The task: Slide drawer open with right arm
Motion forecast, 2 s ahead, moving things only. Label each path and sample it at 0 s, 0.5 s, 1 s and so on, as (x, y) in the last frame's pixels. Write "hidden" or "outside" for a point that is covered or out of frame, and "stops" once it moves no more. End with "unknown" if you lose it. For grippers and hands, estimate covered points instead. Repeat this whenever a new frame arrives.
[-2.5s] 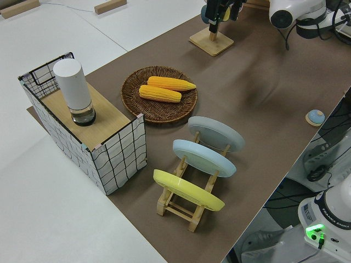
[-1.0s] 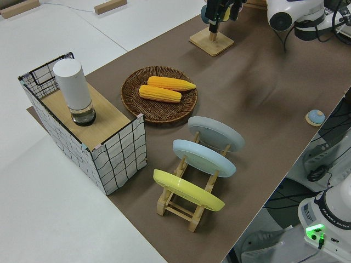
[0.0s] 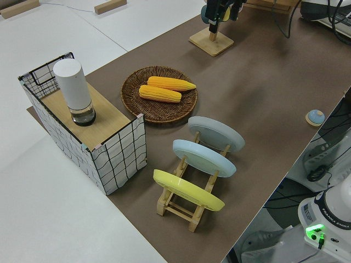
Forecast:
wooden drawer: (281, 2) (287, 2) stops

